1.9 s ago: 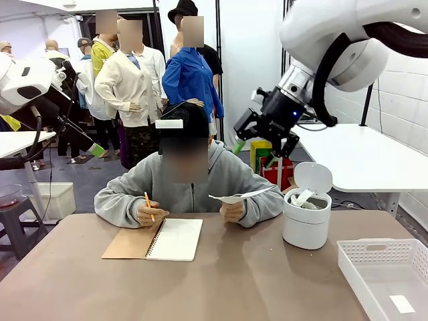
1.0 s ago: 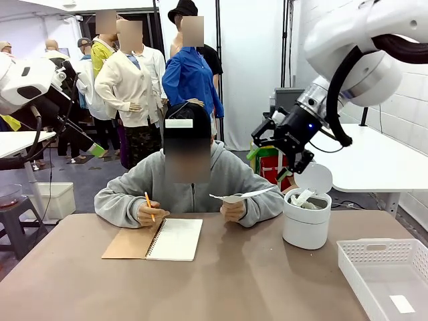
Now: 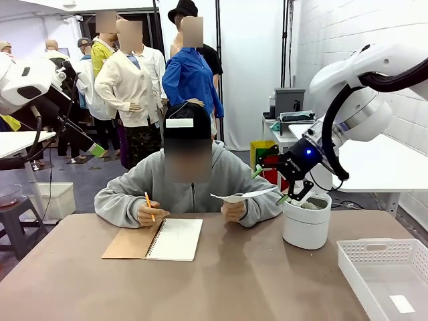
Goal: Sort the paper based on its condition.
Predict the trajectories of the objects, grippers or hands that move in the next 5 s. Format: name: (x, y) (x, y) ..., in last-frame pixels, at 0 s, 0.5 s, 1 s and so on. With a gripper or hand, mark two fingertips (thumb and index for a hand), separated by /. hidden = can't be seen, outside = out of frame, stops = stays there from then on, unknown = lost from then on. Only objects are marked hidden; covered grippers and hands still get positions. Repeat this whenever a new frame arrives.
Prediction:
white notebook paper sheet: (244, 195) (244, 195) (244, 195) (244, 195) (244, 188) (244, 181) (256, 166) (296, 161) (356, 198) (379, 222) (393, 239)
orange pencil: (150, 207) (150, 207) (150, 207) (150, 207) (150, 207) (150, 207) (151, 207) (157, 213) (163, 221) stops
hand on the left: (159, 205)/(165, 213) (159, 205)/(165, 213) (159, 205)/(165, 213) (159, 205)/(165, 213) (159, 205)/(165, 213) (159, 205)/(165, 213) (159, 207)/(164, 215) (162, 215)/(166, 223) (169, 222)/(171, 229) stops
hand on the right: (228, 198)/(224, 204) (228, 198)/(224, 204) (228, 198)/(224, 204) (228, 198)/(225, 204) (225, 200)/(222, 205) (222, 201)/(218, 206) (212, 211)/(207, 218) (201, 223)/(194, 234) stops
robot's right gripper: (275, 205)/(252, 181) (265, 204)/(245, 178) (264, 207)/(244, 181) (255, 201)/(244, 185) (249, 195)/(247, 194) (247, 188)/(247, 187) (250, 157)/(250, 157) (302, 153)/(302, 153) (364, 198)/(364, 198) (408, 251)/(408, 251) (411, 252)/(411, 252)

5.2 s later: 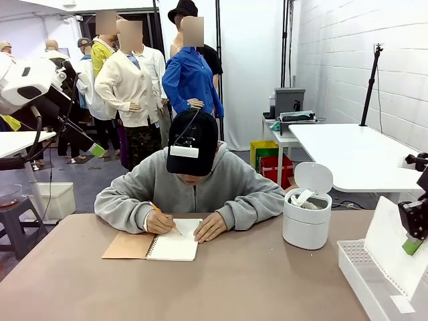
white notebook paper sheet: (399, 246) (389, 266) (382, 262) (385, 269) (388, 273) (392, 278) (396, 282) (397, 292) (397, 298) stops
robot's right gripper: (410, 252)/(410, 252) (396, 269)/(396, 269) (384, 265)/(384, 265) (384, 272)/(383, 272) (390, 274)/(390, 274) (399, 256)/(399, 256) (408, 285)/(408, 284) (407, 298)/(406, 298) outside/(417, 303) outside outside

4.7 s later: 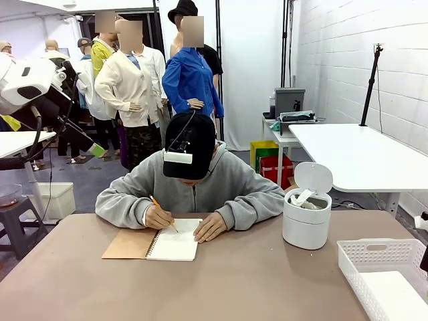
orange pencil: (164, 214) (165, 212) (165, 211) (166, 210) (164, 210) (162, 211) (163, 212) (156, 212) (143, 218) (144, 229) (143, 233)
hand on the left: (171, 215)/(173, 222) (171, 213)/(174, 220) (172, 212)/(175, 219) (173, 211)/(176, 218) (171, 212)/(174, 218) (169, 213)/(172, 219) (170, 213)/(173, 220) (161, 214)/(163, 222) (147, 223)/(146, 232) (150, 236)/(148, 245) (151, 240)/(149, 250)
hand on the right: (201, 223)/(194, 234) (201, 223)/(194, 234) (201, 223)/(194, 234) (201, 223)/(194, 234) (201, 223)/(194, 234) (201, 223)/(194, 234) (201, 223)/(194, 234) (199, 222)/(194, 235) (193, 226)/(188, 239) (181, 236)/(176, 248) (177, 241)/(172, 253)
robot's right gripper: outside outside outside (380, 201)/(358, 210) (294, 147)/(275, 155) (259, 110)/(238, 117) (243, 120)/(223, 128) (240, 128)/(220, 136) stops

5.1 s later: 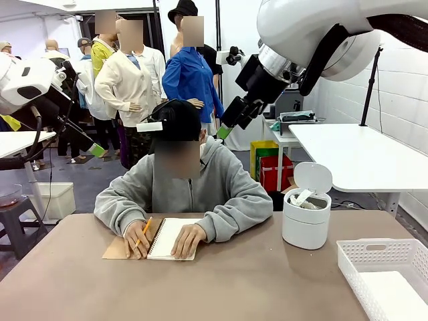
white notebook paper sheet: (176, 239) (177, 236) (179, 226) (179, 218) (176, 213) (173, 209) (182, 202) (205, 191) (227, 180) (243, 171) (243, 173)
orange pencil: (143, 233) (143, 235) (144, 234) (146, 230) (147, 220) (148, 211) (141, 211) (146, 209) (151, 208) stops
hand on the left: (151, 240)/(148, 250) (153, 239)/(147, 251) (153, 240)/(149, 251) (153, 235)/(152, 246) (153, 222)/(158, 232) (153, 209)/(163, 217) (148, 207)/(156, 215) (154, 206)/(161, 213) (160, 205)/(165, 211) stops
hand on the right: (177, 241)/(172, 253) (183, 236)/(177, 245) (190, 224)/(184, 232) (193, 215)/(187, 222) (192, 210)/(186, 219) (190, 205)/(184, 215) (199, 194)/(194, 210) (211, 191)/(208, 202) (223, 187)/(221, 194) (232, 184)/(230, 189) (231, 184)/(229, 190)
robot's right gripper: (240, 129)/(221, 136) (240, 129)/(221, 136) (240, 129)/(221, 136) (240, 129)/(221, 136) (240, 129)/(221, 136) (240, 129)/(221, 136) (240, 129)/(221, 136) (240, 129)/(221, 136) (240, 129)/(221, 136) (244, 134)/(223, 140) (273, 163)/(245, 156)

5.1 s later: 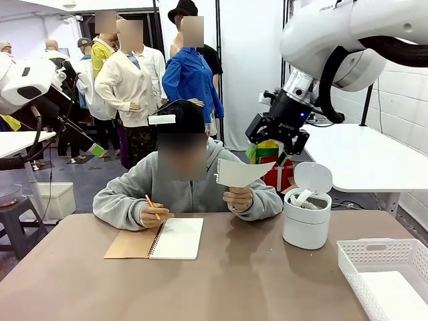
white notebook paper sheet: (243, 173) (243, 173) (243, 173) (243, 173) (244, 173) (244, 175) (244, 170) (250, 146) (280, 125) (324, 145) (377, 199)
orange pencil: (153, 208) (153, 208) (153, 208) (153, 208) (153, 208) (153, 208) (153, 208) (153, 209) (156, 213) (163, 216) (166, 216)
hand on the left: (163, 205)/(169, 211) (163, 205)/(169, 211) (163, 205)/(169, 211) (163, 205)/(169, 211) (163, 205)/(169, 211) (163, 205)/(169, 211) (163, 205)/(169, 211) (162, 207)/(168, 213) (162, 214)/(167, 221) (168, 215)/(173, 222) (170, 215)/(174, 221)
hand on the right: (231, 185)/(229, 190) (232, 185)/(230, 190) (232, 185)/(230, 190) (232, 185)/(230, 190) (232, 185)/(230, 190) (232, 185)/(230, 190) (233, 187)/(229, 191) (226, 196)/(219, 201) (202, 223)/(196, 234) stops
robot's right gripper: (278, 166)/(249, 157) (286, 180)/(258, 162) (269, 194)/(248, 169) (260, 195)/(243, 167) (255, 192)/(243, 173) (249, 185)/(246, 180) (246, 177)/(246, 177) (245, 144)/(244, 144) (277, 116)/(277, 116) (321, 136)/(321, 137) (374, 193)/(374, 193)

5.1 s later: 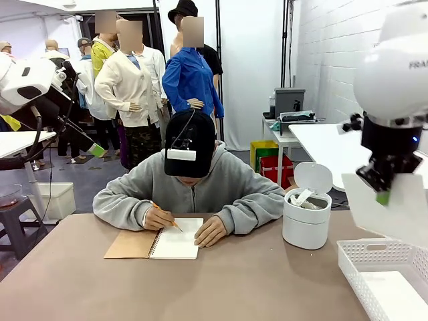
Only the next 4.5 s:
white notebook paper sheet: (388, 209) (410, 241) (408, 244) (397, 253) (392, 251) (391, 267) (392, 279) (395, 281) (397, 293) (397, 300)
robot's right gripper: (385, 204)/(385, 205) (411, 237)/(411, 237) (409, 235)/(408, 235) (392, 249)/(391, 249) (389, 242)/(388, 242) (388, 261)/(387, 261) (390, 276)/(390, 276) (423, 280)/(399, 278) outside/(411, 275) outside/(412, 285)

